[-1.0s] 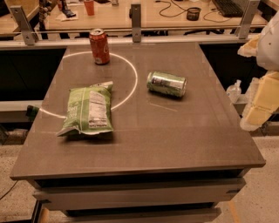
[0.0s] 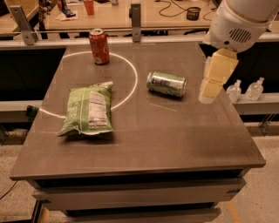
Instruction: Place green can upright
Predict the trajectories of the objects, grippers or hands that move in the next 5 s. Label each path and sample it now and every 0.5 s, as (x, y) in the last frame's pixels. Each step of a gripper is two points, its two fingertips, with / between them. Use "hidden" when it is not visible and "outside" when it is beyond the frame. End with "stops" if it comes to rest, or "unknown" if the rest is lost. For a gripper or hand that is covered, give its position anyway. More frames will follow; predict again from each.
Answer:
green can: (167, 84) (167, 84) (167, 84) (167, 84) (167, 84) (167, 84) (167, 84) (167, 84) (168, 83) (170, 83) (171, 80)
robot gripper: (206, 100)/(204, 86) (180, 90)/(180, 76) (163, 84)/(164, 71) (153, 80)/(155, 68) (156, 81)/(157, 69) (159, 88)/(162, 73) (159, 96)/(164, 76) (161, 94)/(166, 77) (164, 90)/(167, 78) (166, 90)/(169, 77) (167, 86)/(169, 74)

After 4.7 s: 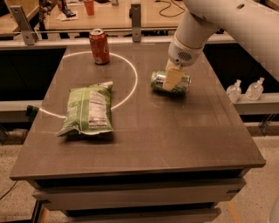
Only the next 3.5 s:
green can: (171, 82) (171, 79) (170, 74) (168, 68) (164, 64) (163, 65) (166, 73) (170, 81)
robot gripper: (167, 89)/(169, 77) (167, 85)/(169, 73) (168, 79)/(169, 66) (168, 72)/(167, 59) (167, 69)/(166, 56) (168, 70)/(167, 56) (172, 78)/(170, 64) (175, 85)/(173, 72)

